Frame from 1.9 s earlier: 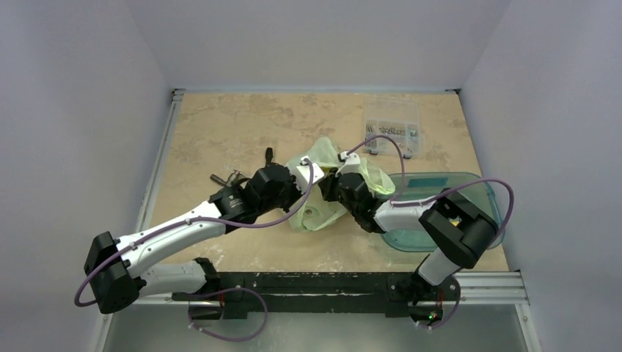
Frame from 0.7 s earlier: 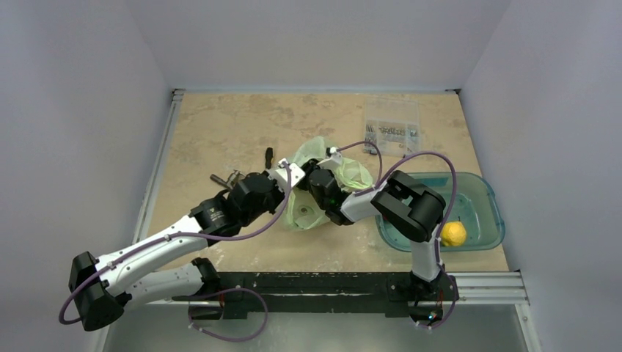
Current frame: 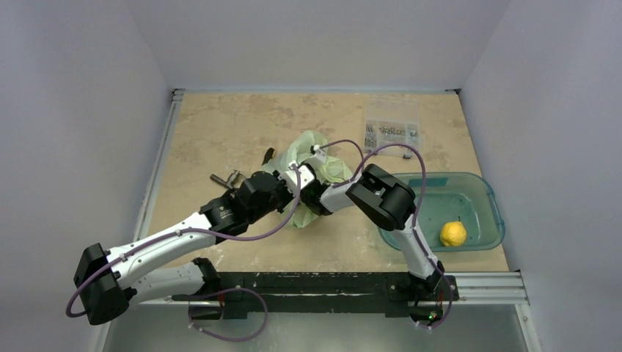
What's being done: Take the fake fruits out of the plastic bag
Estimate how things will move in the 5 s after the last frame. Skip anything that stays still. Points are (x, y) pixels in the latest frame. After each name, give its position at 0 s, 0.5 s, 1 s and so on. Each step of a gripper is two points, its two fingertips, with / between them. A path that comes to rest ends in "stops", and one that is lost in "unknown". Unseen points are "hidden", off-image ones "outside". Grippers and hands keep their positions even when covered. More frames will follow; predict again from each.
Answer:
light green plastic bag: (310, 178) (310, 180) (311, 182) (312, 183) (318, 184) stops
dark grape bunch: hidden hidden hidden (314, 188) (363, 168) hidden (416, 202) stops
robot's right gripper: (277, 165)/(283, 169) (303, 166)/(304, 166) (302, 173)/(303, 173) (312, 188)/(313, 187) (355, 168)/(357, 168) (417, 174)/(419, 174) (420, 192)/(421, 193) (409, 188)/(420, 198) (365, 171)/(380, 169) (313, 217)/(313, 216) (310, 192)/(311, 191)

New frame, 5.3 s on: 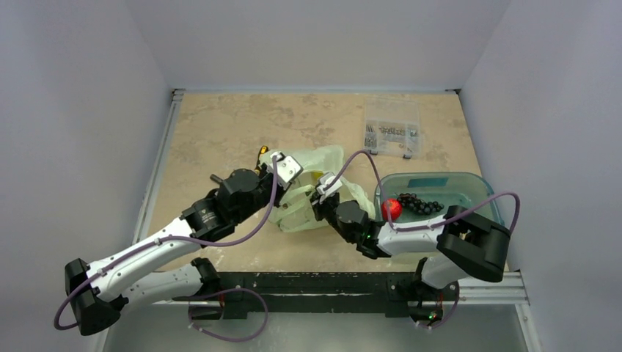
light green plastic bag: (317, 190) (320, 190) (324, 190) (325, 190) (321, 184) (313, 174) (314, 176) (318, 179) (322, 181) (318, 180) (313, 179)
elongated yellow fruit: (317, 176) (318, 179) (318, 181) (316, 178) (317, 168) (322, 156) hidden hidden hidden hidden hidden
robot's left gripper: (293, 175)/(294, 176) (296, 171)/(296, 172) (282, 170)/(283, 171) (291, 177)/(292, 177) (294, 179)/(295, 180) (294, 179)/(295, 180) (295, 179)/(296, 180) (296, 181)/(297, 182) (286, 173)/(305, 194) (274, 117)/(291, 119) (301, 132)/(314, 131)
robot's right gripper: (306, 192)/(307, 191) (309, 182)/(310, 181) (337, 184)/(339, 184) (313, 181)/(323, 177) (300, 171)/(322, 165) (305, 154)/(311, 153) (313, 159)/(315, 159) (311, 163)/(312, 163) (307, 163)/(314, 164) (308, 169)/(317, 173) (309, 161)/(326, 170)

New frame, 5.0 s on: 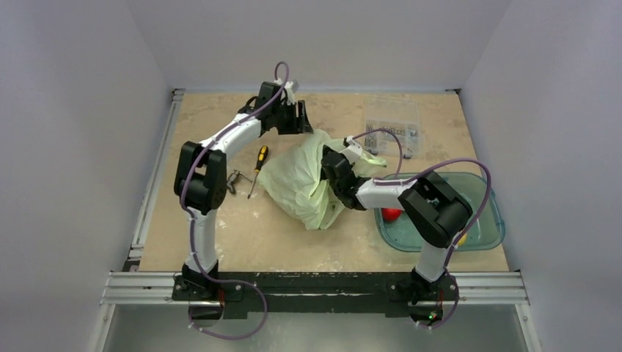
elongated yellow fruit: hidden (320, 158) hidden hidden hidden hidden hidden hidden hidden (333, 172) (340, 172)
robot's left gripper: (299, 132)/(312, 131) (309, 141)/(319, 139) (312, 147)/(320, 145) (313, 146)/(319, 144) (314, 146)/(319, 145) (314, 146)/(321, 144) (312, 148)/(322, 146) (280, 127)/(298, 125) (271, 170)/(292, 170) (287, 184)/(306, 181) (282, 169)/(301, 163)
robot's right gripper: (309, 162)/(325, 171) (307, 149)/(326, 159) (305, 151)/(329, 159) (306, 150)/(329, 158) (305, 150)/(323, 156) (312, 151)/(322, 154) (319, 154)/(329, 156) (325, 152)/(335, 154) (332, 155)/(343, 156) (326, 165)/(337, 165) (338, 168)/(350, 166)

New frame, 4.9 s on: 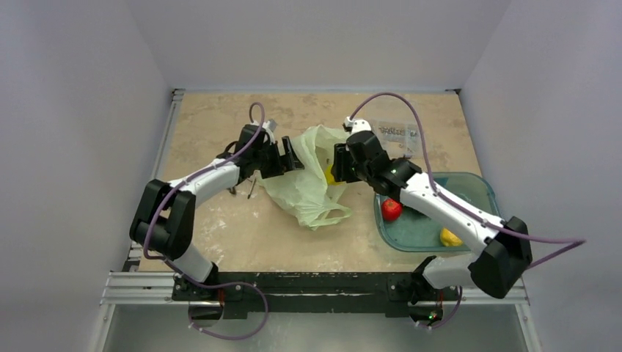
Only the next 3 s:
elongated yellow fruit: (332, 173) (372, 167) hidden (431, 193) (430, 194) (437, 197) (455, 204)
robot's left gripper: (283, 172)/(303, 166) (273, 162)/(295, 158) (236, 148)/(264, 154) (233, 156)/(262, 164) (233, 157)/(262, 166) (233, 157)/(262, 166) (215, 166)/(245, 176)
robot's right gripper: (334, 170)/(345, 168) (373, 162)/(386, 162) (418, 164)/(432, 166) (432, 182)/(444, 185) (424, 183)/(439, 188) (419, 170)/(446, 181) (418, 153)/(449, 165)

